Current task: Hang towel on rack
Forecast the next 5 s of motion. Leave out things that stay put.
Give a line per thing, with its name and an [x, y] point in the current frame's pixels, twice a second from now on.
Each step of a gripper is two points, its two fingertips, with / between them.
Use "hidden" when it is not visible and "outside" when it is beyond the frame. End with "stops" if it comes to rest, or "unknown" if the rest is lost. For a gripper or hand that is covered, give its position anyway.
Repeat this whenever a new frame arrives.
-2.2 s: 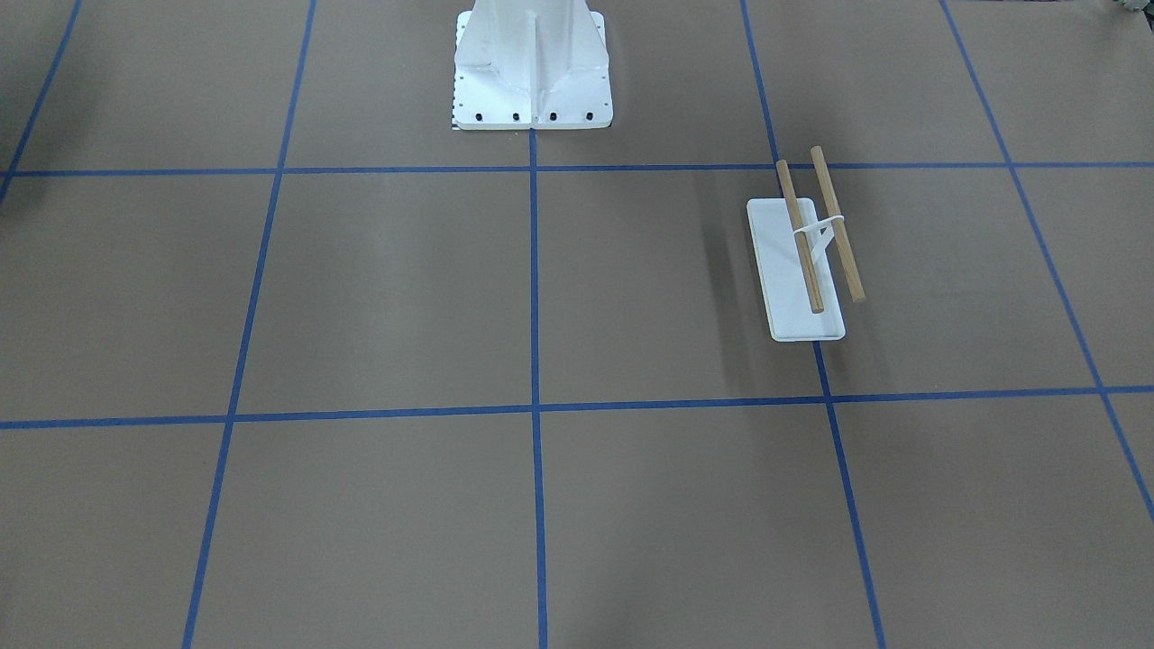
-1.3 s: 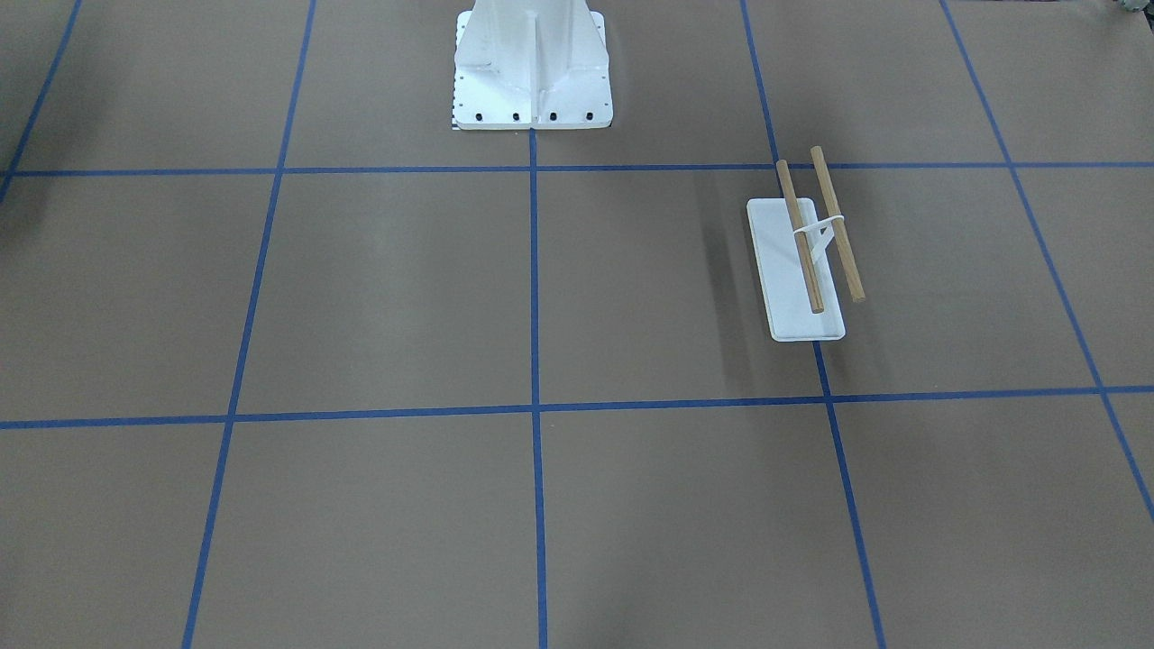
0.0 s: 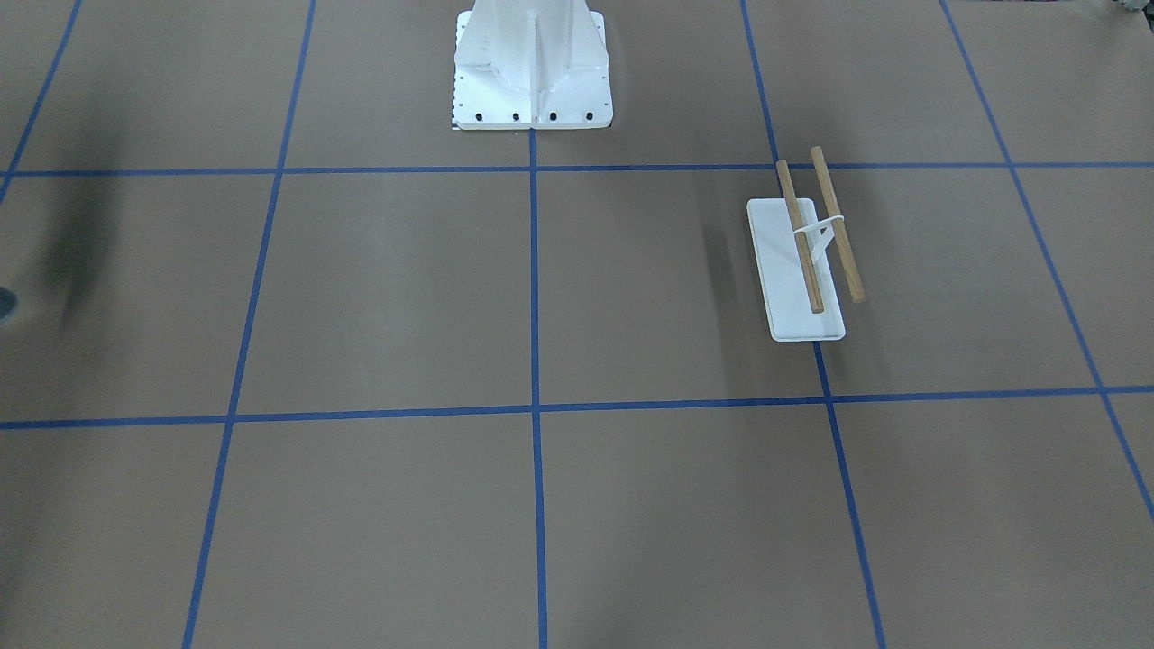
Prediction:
blue and grey towel: [2, 303] [156, 285] [309, 267] [463, 249] [514, 250] [530, 253] [539, 256] stops
robot's left gripper: outside outside/[1152, 205] [1049, 241]/[1008, 230] [859, 266]/[819, 270] [708, 254]/[666, 262] [623, 235]/[580, 244] [583, 227]/[539, 237] [575, 232]/[541, 240] [557, 239]/[555, 239] stops
robot's right gripper: outside [94, 221]/[92, 223] [336, 213]/[334, 214] [457, 179]/[456, 180] [519, 184]/[518, 185] [539, 196]/[538, 197] [550, 189]/[549, 190] stops

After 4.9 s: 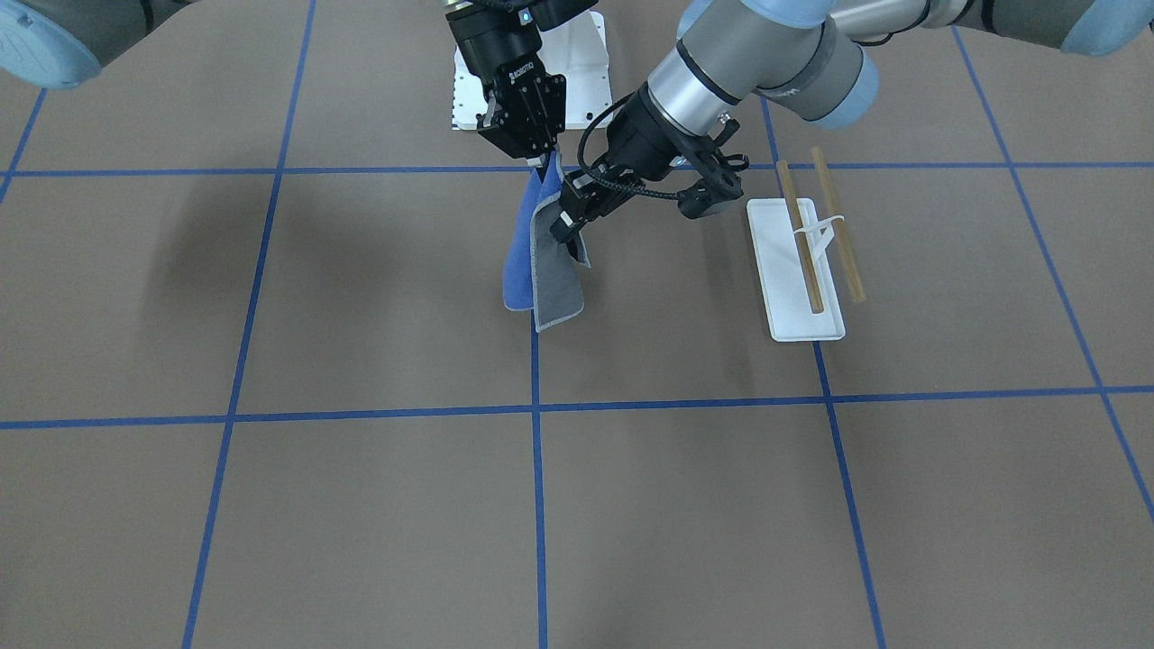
blue and grey towel: [545, 258] [546, 256] [571, 277] [607, 286] [651, 276] [718, 275] [770, 273] [790, 267] [809, 260] stops
robot's left gripper: [559, 236]/[555, 237] [558, 236]/[558, 236] [572, 247]/[572, 247] [620, 267]/[620, 267] [677, 244]/[677, 244] [758, 240]/[758, 240] [833, 235]/[833, 235] [883, 240]/[882, 240] [896, 253]/[895, 253] [947, 271]/[909, 258] [1042, 287]/[983, 271]
robot's right gripper: [557, 182]/[556, 184] [557, 183]/[556, 184] [559, 170]/[522, 195] [505, 189]/[435, 235] [379, 284]/[298, 331] [267, 353]/[179, 405] [125, 403]/[32, 462] [9, 410]/outside outside outside outside

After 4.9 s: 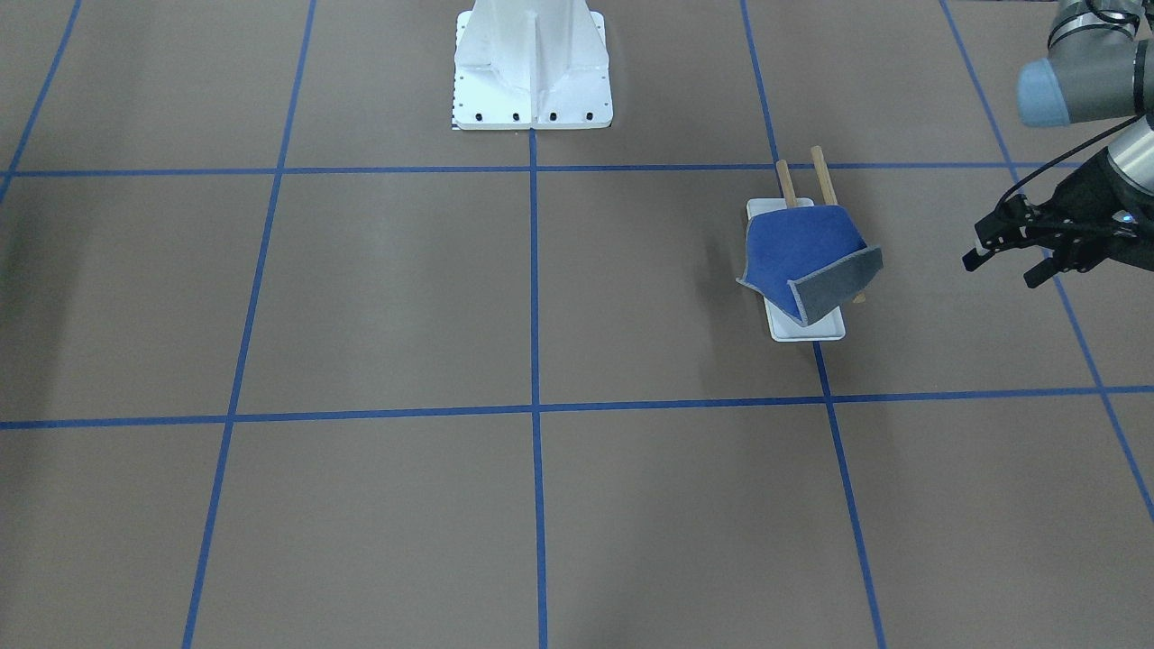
robot's left gripper: [1019, 284]/[962, 267] outside/[1118, 272] outside outside outside outside outside outside stops

